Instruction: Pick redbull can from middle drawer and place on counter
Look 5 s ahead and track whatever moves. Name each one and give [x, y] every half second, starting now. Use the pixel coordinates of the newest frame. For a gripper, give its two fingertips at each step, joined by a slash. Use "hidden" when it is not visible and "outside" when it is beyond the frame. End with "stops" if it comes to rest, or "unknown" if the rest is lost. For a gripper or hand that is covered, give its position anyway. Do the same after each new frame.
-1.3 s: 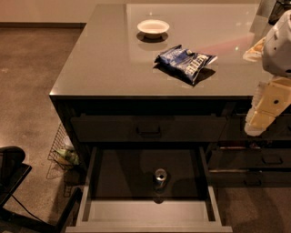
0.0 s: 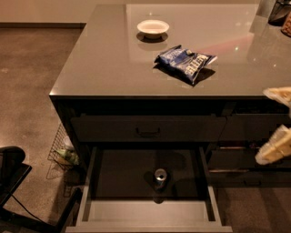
Red Bull can: [160, 180] [160, 180] [160, 180] [160, 180] [160, 180] [160, 180] [160, 180] [160, 180] [159, 182] [159, 185] [156, 186]
robot gripper: [264, 92]/[258, 161] [262, 99]/[253, 164] [259, 105]/[248, 167] [234, 126]/[220, 179] [206, 142]/[192, 188] [195, 146]/[183, 190] [183, 149]/[173, 192] [171, 152]/[163, 194] [162, 160]/[156, 192] [155, 171]/[151, 190] [150, 176]/[146, 189]

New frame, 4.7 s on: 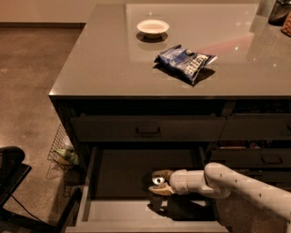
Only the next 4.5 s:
Red Bull can: [158, 186] [155, 182] [152, 152] [151, 111] [157, 64] [136, 44] [112, 43] [100, 57] [94, 61] [94, 61]
robot gripper: [152, 175]/[149, 189] [148, 171]/[145, 184] [145, 140]/[141, 152] [144, 98]/[140, 110] [150, 48]/[145, 61] [129, 26]/[123, 37] [103, 28]/[97, 37] [91, 44]/[86, 53] [86, 51]/[81, 60] [85, 51]/[81, 60]

